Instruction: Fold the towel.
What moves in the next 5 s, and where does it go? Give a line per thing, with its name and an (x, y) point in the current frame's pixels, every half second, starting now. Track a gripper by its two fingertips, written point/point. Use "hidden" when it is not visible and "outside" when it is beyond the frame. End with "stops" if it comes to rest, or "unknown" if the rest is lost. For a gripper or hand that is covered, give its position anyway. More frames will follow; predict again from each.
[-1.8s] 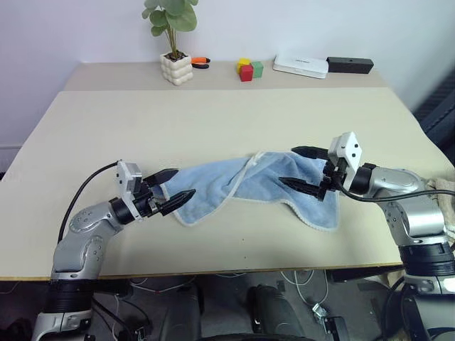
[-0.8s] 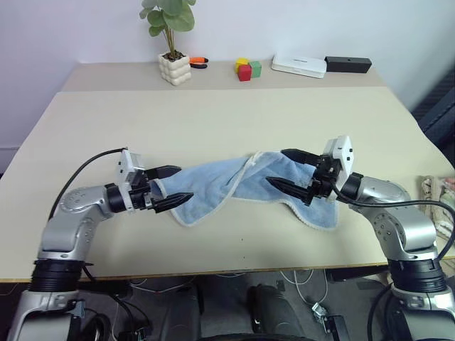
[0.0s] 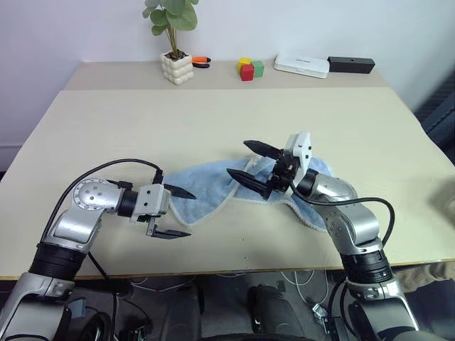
light blue towel: (252, 184) (254, 184) (256, 183) (251, 186) (248, 188) (248, 188) (249, 188) (242, 158) (231, 143) (222, 146) (218, 172)
left gripper: (197, 198)/(191, 234) (186, 185)/(184, 207) (174, 172)/(176, 179) (157, 201)/(160, 205) (152, 216)/(156, 220) (154, 213)/(157, 218) (156, 211)/(159, 215) (147, 129)/(151, 131) (135, 119)/(138, 121) (119, 133)/(123, 136) (103, 174)/(107, 177)
right gripper: (243, 142)/(226, 169) (262, 132)/(241, 158) (281, 122)/(256, 147) (316, 131)/(288, 148) (323, 143)/(297, 157) (311, 152)/(296, 159) (301, 159)/(297, 161) (321, 110)/(318, 112) (317, 114)/(314, 116) (316, 133)/(312, 136) (319, 167)/(315, 171)

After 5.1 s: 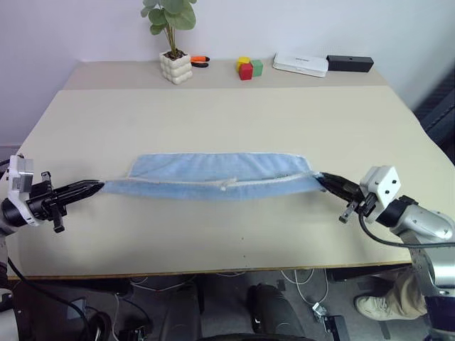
light blue towel: (218, 176) (220, 170) (221, 169) (221, 170) (222, 171) (222, 171) (222, 171) (222, 171) (221, 176) (219, 183) (217, 186)
left gripper: (100, 181)/(105, 184) (118, 155)/(122, 157) (129, 145)/(132, 147) (133, 154)/(137, 156) (130, 153)/(147, 169) (122, 159)/(136, 180) (131, 171)/(138, 199) (138, 172)/(146, 195) (136, 185)/(139, 196) (128, 197)/(131, 204) (115, 206)/(119, 229)
right gripper: (320, 173)/(316, 177) (315, 151)/(311, 155) (307, 143)/(303, 147) (303, 143)/(299, 147) (311, 140)/(291, 159) (321, 141)/(301, 166) (313, 167)/(305, 197) (310, 168)/(306, 191) (310, 181)/(309, 192) (311, 192)/(311, 197) (313, 187)/(312, 217)

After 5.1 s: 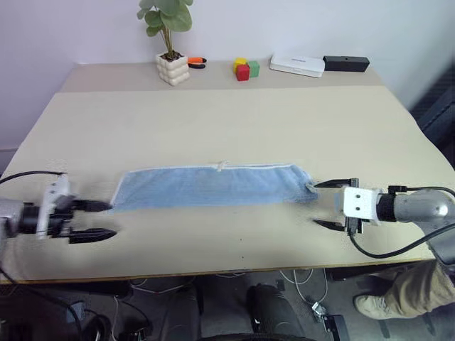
light blue towel: (216, 186) (218, 186) (218, 186) (218, 186) (218, 186) (218, 186) (218, 186) (218, 186) (216, 186) (235, 187) (246, 186)
left gripper: (113, 207)/(117, 232) (152, 153)/(156, 156) (176, 146)/(178, 146) (167, 149)/(175, 151) (158, 144)/(171, 150) (156, 142)/(171, 154) (166, 156)/(169, 173) (173, 156)/(173, 175) (168, 157)/(169, 177) stops
right gripper: (313, 186)/(312, 220) (279, 136)/(277, 139) (262, 162)/(259, 163) (292, 158)/(281, 158) (320, 152)/(299, 149) (326, 143)/(318, 137) (324, 200)/(319, 178) (316, 206)/(313, 182) (307, 201)/(309, 175) (326, 190)/(326, 176) (332, 171)/(331, 166)

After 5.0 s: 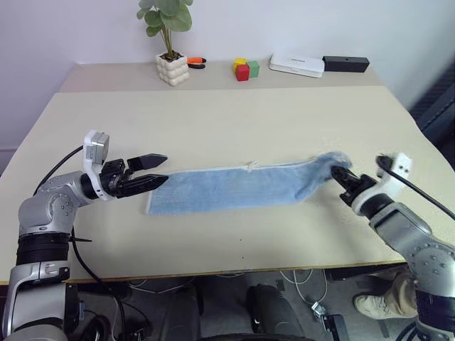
light blue towel: (246, 186) (232, 186) (222, 186) (222, 187) (221, 188) (221, 188) (221, 188) (221, 188) (221, 188) (223, 187) (227, 186)
left gripper: (168, 158)/(169, 177) (168, 161)/(170, 180) (164, 161)/(168, 181) (165, 161)/(168, 181) (165, 160)/(169, 180) (166, 161)/(170, 182) (165, 161)/(169, 181) (154, 165)/(168, 170) (159, 177)/(154, 189) (158, 190)/(153, 215) (161, 195)/(159, 206)
right gripper: (332, 171)/(331, 166) (273, 185)/(271, 182) (242, 193)/(240, 190) (242, 187)/(240, 185) (241, 181)/(239, 181) (240, 175)/(237, 176) (237, 155)/(221, 179) (269, 125)/(249, 151) (287, 141)/(272, 170) (281, 143)/(267, 173) (279, 145)/(266, 174)

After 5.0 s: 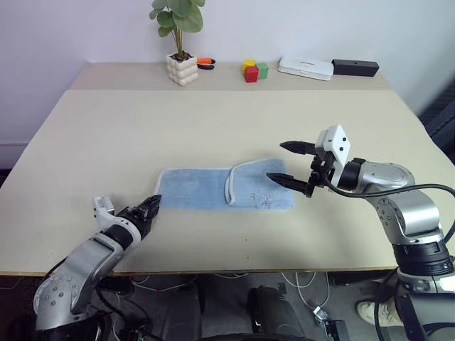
light blue towel: (227, 186) (233, 184) (244, 179) (254, 180) (260, 181) (259, 183) (258, 183) (257, 184) stops
left gripper: (161, 195)/(159, 206) (164, 175)/(163, 181) (205, 156)/(205, 159) (260, 172)/(263, 174) (288, 184)/(292, 187) (294, 180)/(311, 195) (250, 130)/(255, 129) (249, 150)/(252, 150) (238, 149)/(245, 151) (228, 145)/(241, 150) (215, 148)/(226, 160)
right gripper: (279, 145)/(266, 174) (282, 150)/(269, 180) (310, 149)/(296, 179) (328, 153)/(312, 183) (333, 152)/(314, 180) (326, 143)/(306, 172) (294, 119)/(290, 121) (269, 148)/(266, 150) (283, 155)/(271, 157) (303, 149)/(281, 151) (316, 152)/(292, 151)

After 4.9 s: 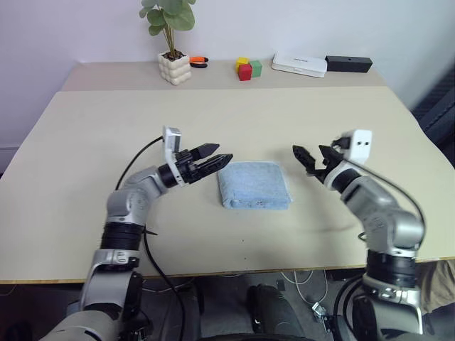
light blue towel: (254, 185) (254, 185) (254, 185) (249, 185) (252, 178) (295, 155) (355, 162) (380, 165) stops
left gripper: (220, 145)/(233, 155) (196, 162)/(198, 181) (184, 168)/(182, 191) (182, 166)/(182, 189) (185, 164)/(186, 186) (188, 160)/(190, 182) (191, 150)/(194, 171) (192, 146)/(196, 167) stops
right gripper: (319, 146)/(293, 146) (302, 179)/(286, 172) (290, 198)/(275, 187) (280, 199)/(267, 187) (275, 184)/(270, 180) (313, 159)/(310, 155) (361, 170)/(359, 165) (381, 173)/(382, 166) (385, 175)/(390, 162) (389, 176)/(399, 157) (392, 132)/(365, 127)

